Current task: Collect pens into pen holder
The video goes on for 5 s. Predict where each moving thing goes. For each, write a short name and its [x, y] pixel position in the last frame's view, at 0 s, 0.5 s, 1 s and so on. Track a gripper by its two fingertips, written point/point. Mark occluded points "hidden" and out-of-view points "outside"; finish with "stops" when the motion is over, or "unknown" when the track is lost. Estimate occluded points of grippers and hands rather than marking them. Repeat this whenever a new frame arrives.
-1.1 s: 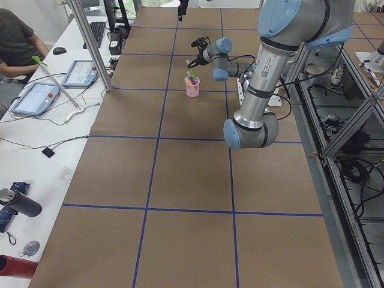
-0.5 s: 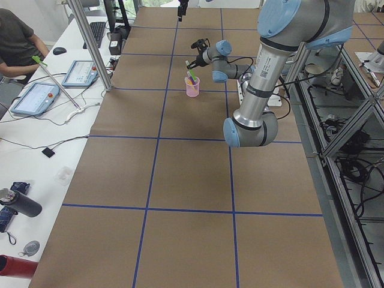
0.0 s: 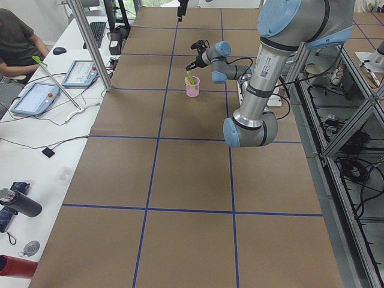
green highlighter pen: [190, 77] [193, 83] stops
robot's left gripper: [187, 69]/[189, 68] [184, 68]/[193, 63] [173, 92]/[182, 87] [164, 132]/[174, 123] [166, 166]/[172, 150] [164, 190]/[167, 170] [167, 190]/[169, 169] [168, 194]/[171, 174] [185, 198]/[184, 177] [178, 196]/[178, 176] [179, 197]/[178, 177]
robot's right gripper: [180, 22]/[184, 16] [180, 22]/[184, 16] [178, 19]/[181, 13] [177, 12]/[178, 6] [182, 7]/[182, 3] [183, 7]/[184, 3] [183, 7]/[184, 2] [184, 7]/[184, 2] [184, 7]/[185, 2] [188, 9]/[188, 4] [189, 9]/[190, 4]

